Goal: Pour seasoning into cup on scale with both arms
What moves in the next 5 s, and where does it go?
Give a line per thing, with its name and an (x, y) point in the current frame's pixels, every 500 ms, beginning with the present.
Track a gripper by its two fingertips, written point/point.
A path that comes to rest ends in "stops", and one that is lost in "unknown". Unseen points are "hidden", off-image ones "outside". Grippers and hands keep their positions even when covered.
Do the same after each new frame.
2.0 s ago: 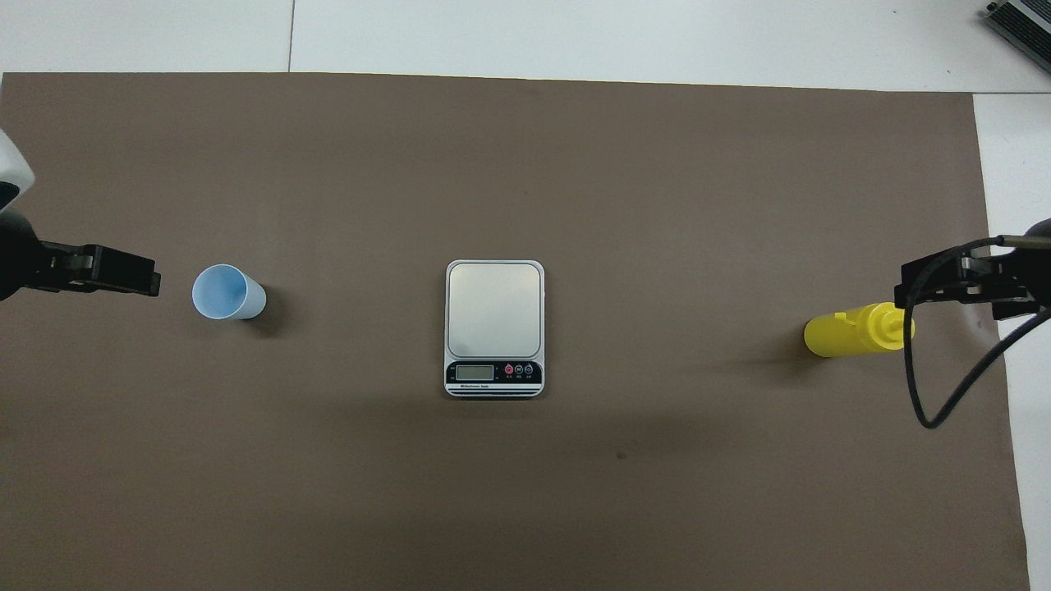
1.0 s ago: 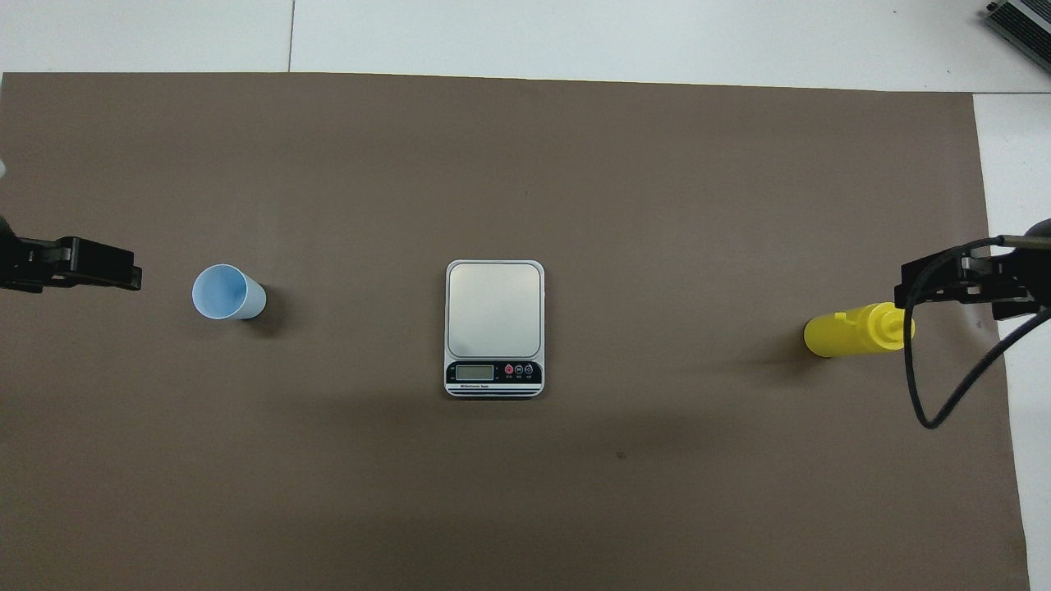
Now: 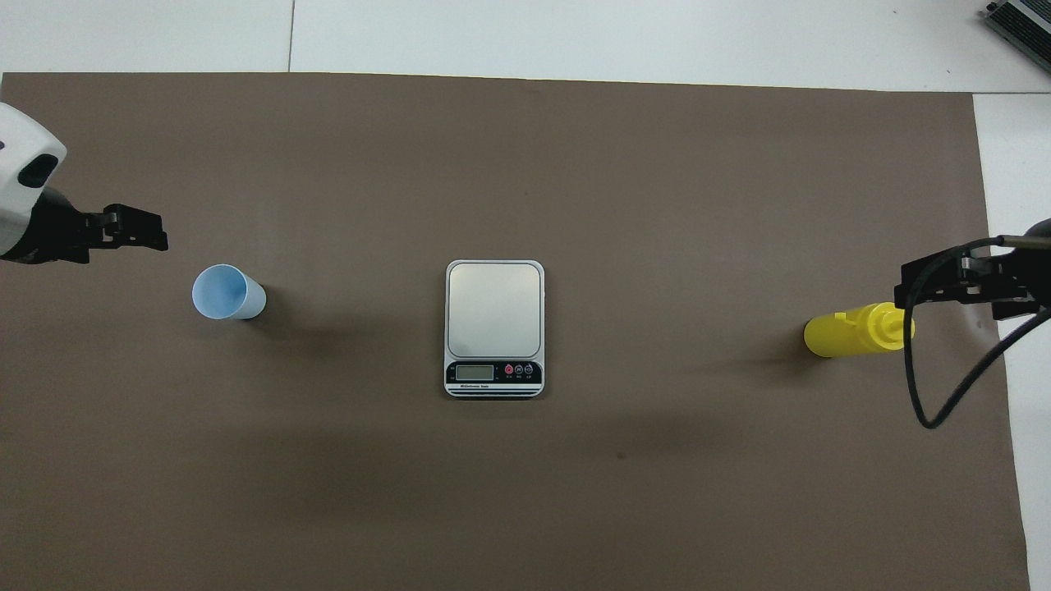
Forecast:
light blue cup: (228, 292) (228, 292) (228, 292) (228, 292) (223, 278) (216, 258) (337, 262) (425, 274) (491, 292) (496, 300) (498, 305)
robot's left gripper: (182, 258)/(114, 276) (197, 271)/(135, 293) (216, 292)/(157, 312) (218, 303)/(180, 316) (202, 289)/(201, 290) (203, 254)/(201, 254) (319, 270)/(317, 270) (430, 284)/(428, 285) (469, 300)/(468, 301) (471, 308)/(469, 309) (469, 282)/(431, 292)
robot's right gripper: (995, 308)/(902, 298) (995, 308)/(902, 298) (995, 308)/(902, 298) (995, 311)/(902, 300) (995, 315)/(901, 304) (995, 315)/(902, 304) (1000, 315)/(907, 304) (1030, 310)/(937, 290) (1027, 291)/(951, 254) (974, 291)/(919, 249) (928, 329)/(885, 285)

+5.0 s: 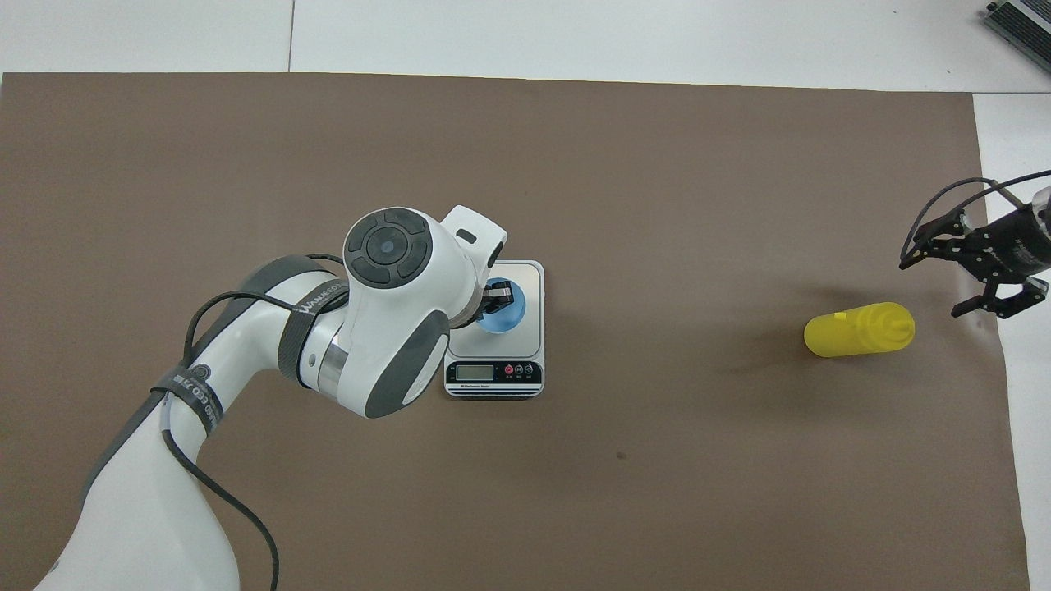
yellow squeeze bottle: (859, 330) (859, 330) (860, 333) (858, 335) (869, 321) (864, 271) (782, 212) (667, 177) (573, 169) (534, 165) (528, 175)
robot's left gripper: (468, 280)/(429, 291) (341, 247)/(269, 259) (211, 269)/(127, 274) (190, 283)/(100, 285) (186, 282)/(95, 284) (182, 281)/(91, 283) (181, 281)/(90, 283) (179, 281)/(88, 284) (166, 280)/(75, 284) stops
robot's right gripper: (926, 330)/(883, 285) (893, 349)/(852, 301) (877, 363)/(838, 313) (858, 356)/(834, 321) (870, 348)/(851, 317) (868, 293)/(853, 258) (776, 231)/(767, 195) (679, 194)/(675, 156) (599, 177)/(594, 139) (551, 172)/(537, 139) (542, 183)/(521, 157)

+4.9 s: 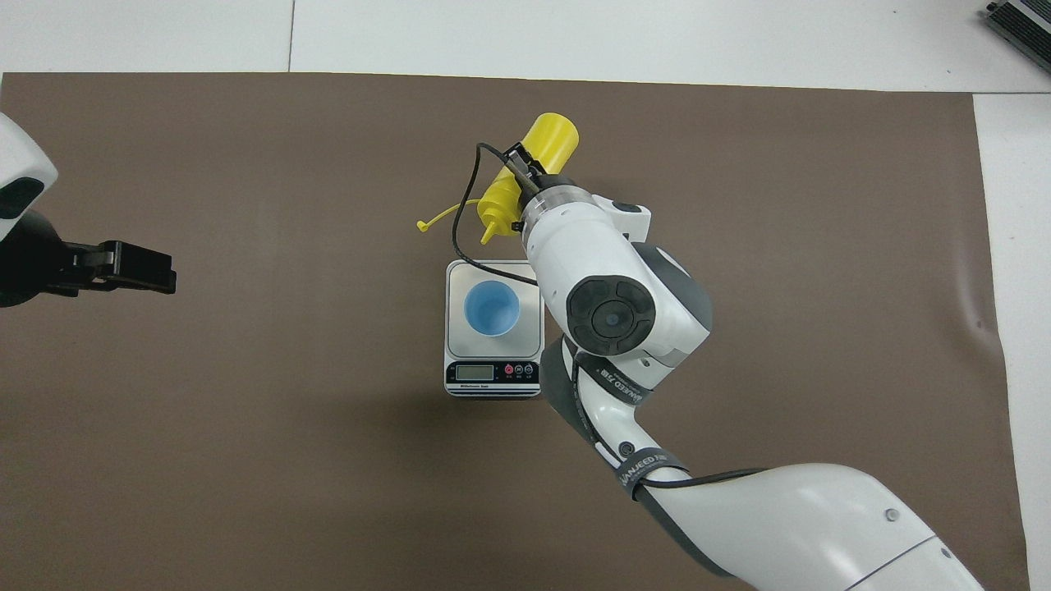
yellow squeeze bottle: (527, 174) (534, 181) (532, 189) (533, 200) (539, 195) (548, 180) (567, 162) (592, 166) (643, 201) (770, 257) (847, 288)
robot's left gripper: (162, 280)/(71, 285) (162, 280)/(70, 285) (159, 287)/(67, 286) (140, 293)/(45, 284) (139, 294)/(45, 285) (136, 291)/(40, 288) (139, 290)/(43, 289) (134, 291)/(38, 291) stops
robot's right gripper: (541, 182)/(520, 154) (548, 187)/(524, 163) (531, 209)/(504, 189) (553, 204)/(525, 184) (550, 203)/(524, 182) (561, 187)/(536, 163) (573, 175)/(558, 141) (609, 177)/(600, 138) (688, 229)/(680, 185) (797, 279)/(787, 236) (839, 312)/(829, 272)

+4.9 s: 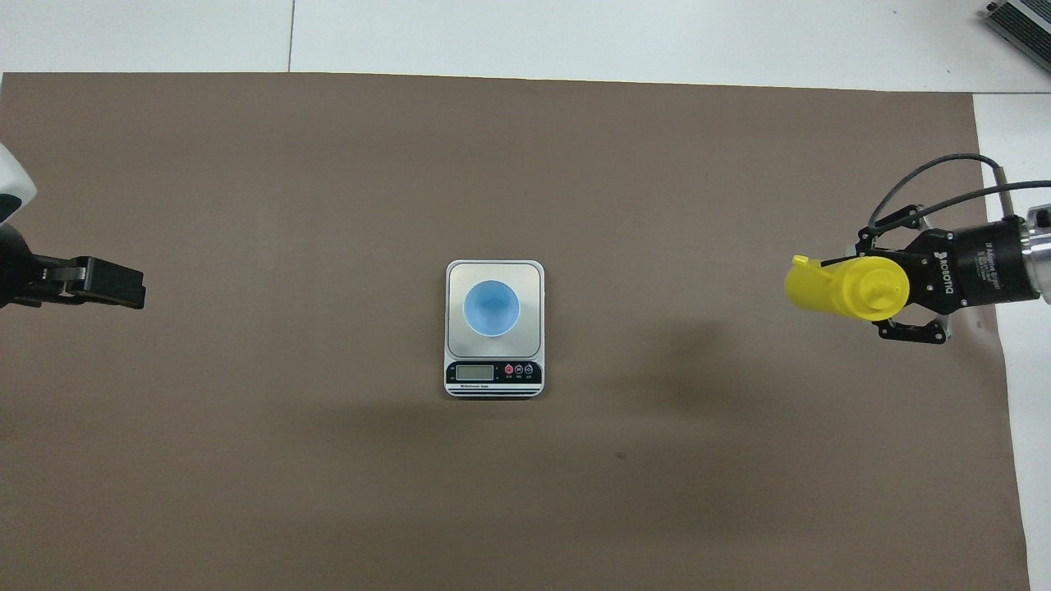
yellow squeeze bottle: (847, 287) (843, 296) (840, 305) (845, 309) (857, 306) stops
robot's right gripper: (836, 310)/(827, 270) (822, 322)/(810, 287) (829, 327)/(817, 295) (850, 330)/(837, 290) (890, 329)/(873, 269) (941, 317)/(912, 258) (942, 300)/(893, 247) (898, 288)/(831, 249) (879, 284)/(800, 253) (900, 296)/(811, 271) (907, 294)/(819, 274)

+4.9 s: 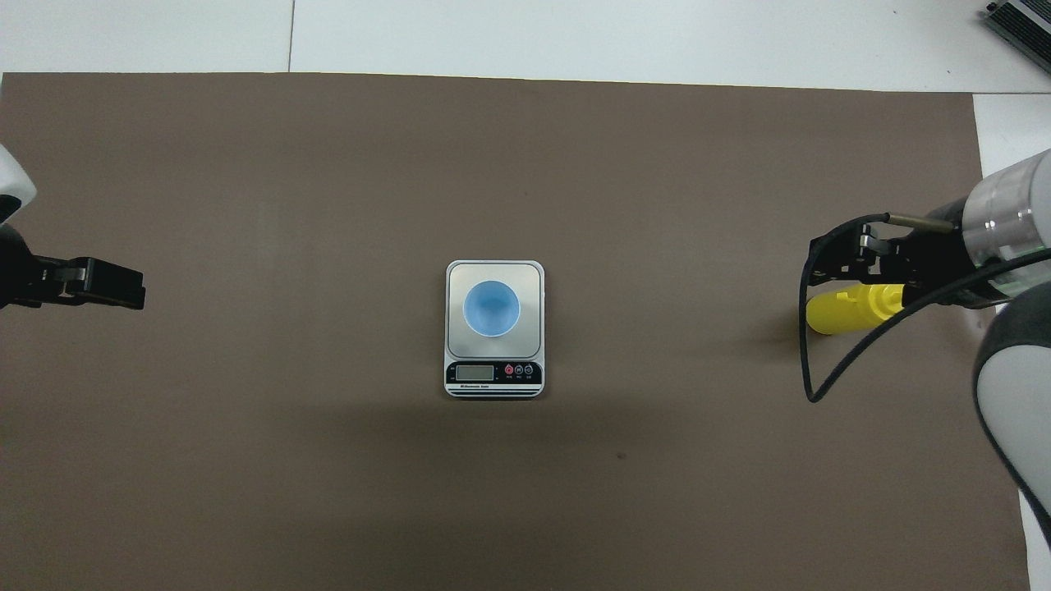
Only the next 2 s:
robot's left gripper: (131, 295)/(34, 296) (131, 295)/(34, 296) (121, 294)/(24, 296) (159, 293)/(61, 288) (154, 290)/(58, 287)
robot's right gripper: (905, 294)/(817, 274) (915, 292)/(826, 273) (916, 290)/(827, 275) (932, 283)/(841, 275) (931, 283)/(839, 275)

